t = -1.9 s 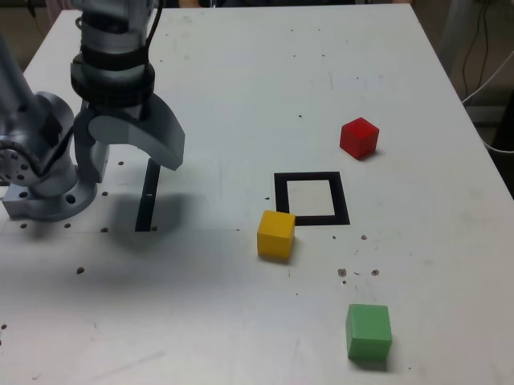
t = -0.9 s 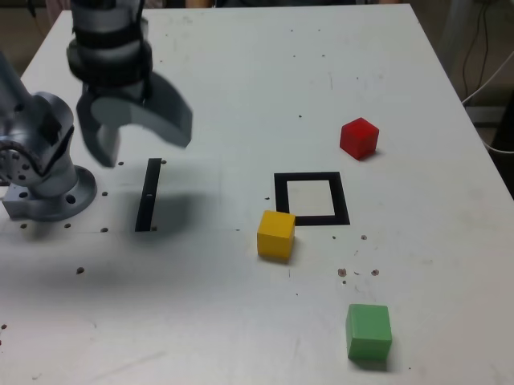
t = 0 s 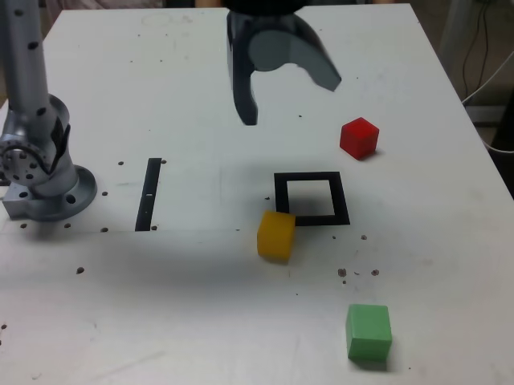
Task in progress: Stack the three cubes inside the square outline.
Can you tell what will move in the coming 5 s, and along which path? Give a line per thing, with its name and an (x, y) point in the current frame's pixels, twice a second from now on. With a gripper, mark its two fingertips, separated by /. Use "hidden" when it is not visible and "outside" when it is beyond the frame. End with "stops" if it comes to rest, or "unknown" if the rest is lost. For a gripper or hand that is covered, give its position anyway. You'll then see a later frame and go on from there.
red cube: (359, 138) (359, 138) (359, 138) (359, 138) (360, 138) (359, 138) (357, 140) (320, 152) (301, 172) (310, 180) (313, 183)
gripper: (329, 112)/(254, 114) (383, 87)/(321, 98) (385, 121)/(330, 129) (384, 137)/(338, 145) (375, 142)/(343, 147) (371, 144)/(349, 149) (367, 146)/(349, 148) (333, 161)/(311, 156) (315, 183)/(292, 180) (326, 190)/(304, 190) (358, 189)/(300, 189)

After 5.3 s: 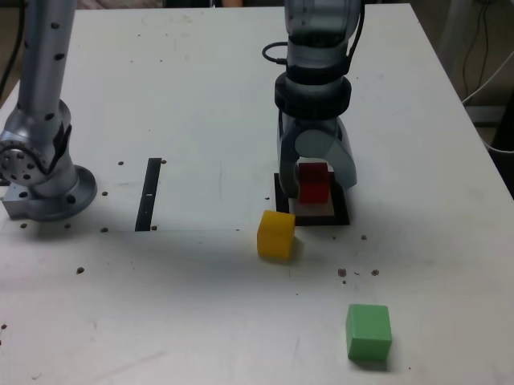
yellow cube: (276, 234) (276, 234) (276, 234) (276, 234) (276, 234) (276, 234) (271, 234) (265, 234) (277, 206) (300, 161) (317, 130)
gripper: (367, 187)/(297, 186) (355, 168)/(279, 168) (308, 211)/(229, 199) (304, 256)/(228, 238) (311, 248)/(238, 230) (299, 240)/(251, 227) (287, 245)/(248, 234) (277, 244)/(252, 236) (267, 219)/(248, 213) (322, 138)/(302, 136) (321, 137)/(302, 135)

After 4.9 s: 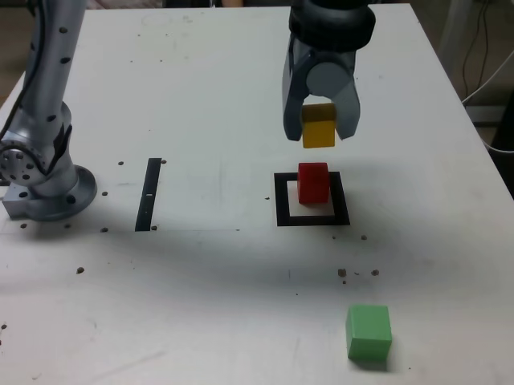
yellow cube: (319, 125) (313, 148) (311, 155) (316, 155) (317, 166) (317, 168) hidden hidden hidden (317, 168) (317, 168)
gripper: (323, 134)/(305, 132) (317, 158)/(299, 155) (318, 164)/(295, 161) (348, 168)/(299, 162) (360, 171)/(291, 161) (367, 148)/(288, 144) (386, 231)/(289, 219) (407, 290)/(303, 278) (413, 332)/(318, 321) (398, 326)/(329, 318) (382, 333)/(338, 328)

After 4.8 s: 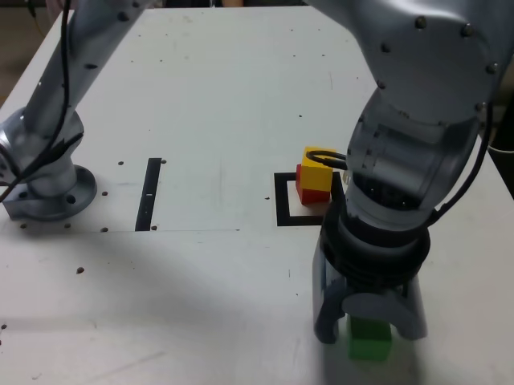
yellow cube: (317, 168) (317, 168) (317, 168) (317, 168) (317, 168) (317, 168) (317, 168) (317, 168) (317, 168) (316, 223) (312, 230)
green cube: (369, 332) (363, 330) (361, 326) (333, 213) (305, 99) (308, 112) (311, 125) (316, 138) (316, 146) (325, 285) (330, 380)
gripper: (395, 331)/(338, 324) (370, 333)/(342, 329) (353, 321)/(349, 320) (339, 225)/(334, 224) (300, 98)/(296, 97) (303, 116)/(299, 115) (306, 122)/(302, 122) (316, 136)/(308, 135) (367, 149)/(301, 144) (374, 147)/(295, 142) (359, 147)/(281, 140)

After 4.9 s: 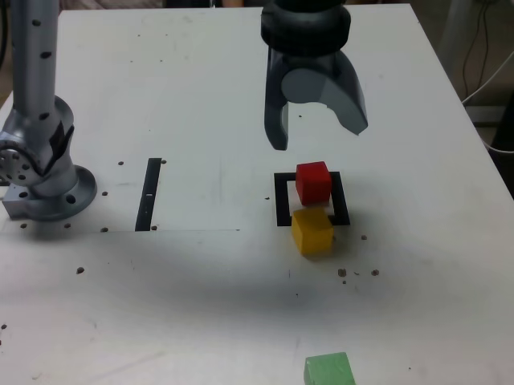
yellow cube: (312, 230) (312, 230) (312, 230) (312, 230) (313, 231) (314, 231) (314, 211) (311, 172) (312, 154) (312, 157) (314, 161)
gripper: (365, 142)/(286, 137) (351, 178)/(271, 174) (362, 235)/(283, 229) (355, 238)/(281, 233) (342, 243)/(289, 238) (320, 242)/(293, 239) (317, 240)/(304, 239) (308, 172)/(294, 171) (310, 157)/(298, 156) (315, 167)/(298, 166) (347, 173)/(296, 171)

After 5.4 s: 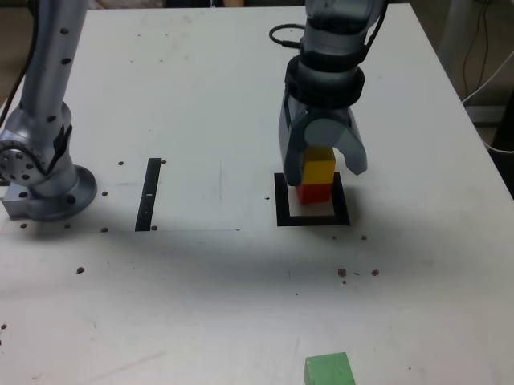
green cube: (330, 380) (330, 380) (330, 380) (330, 380) (330, 380) (330, 380) hidden hidden hidden (317, 128) (317, 117)
gripper: (366, 177)/(297, 174) (364, 162)/(292, 163) (333, 190)/(250, 193) (365, 312)/(267, 316) (365, 360)/(272, 363) (358, 383)/outside (329, 383)/outside outside (315, 298)/(296, 295) (322, 140)/(305, 137) (323, 122)/(307, 120)

